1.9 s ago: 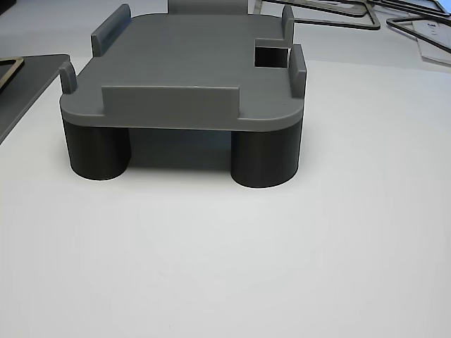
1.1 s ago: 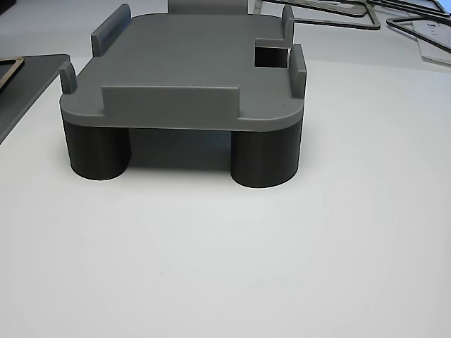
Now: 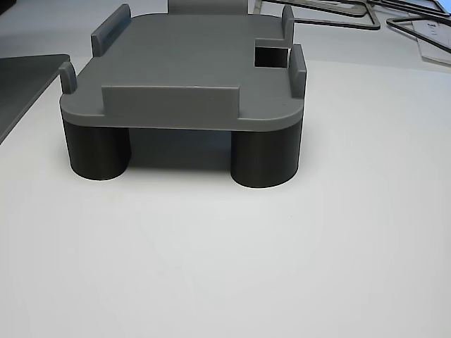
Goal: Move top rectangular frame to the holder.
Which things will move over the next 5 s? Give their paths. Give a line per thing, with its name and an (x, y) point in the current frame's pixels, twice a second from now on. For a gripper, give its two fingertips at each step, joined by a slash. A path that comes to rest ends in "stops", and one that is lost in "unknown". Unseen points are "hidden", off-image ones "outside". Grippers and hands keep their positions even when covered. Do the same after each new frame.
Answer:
tan and black rectangular frame: hidden hidden hidden (200, 10) (197, 19) (188, 30) (188, 39) (189, 48) (190, 55) stops
black robot gripper: outside outside outside (95, 31)/(113, 26) (92, 42)/(110, 36) (81, 53)/(101, 48) (71, 55)/(101, 50) (62, 54)/(103, 49) (54, 54)/(105, 49) outside outside

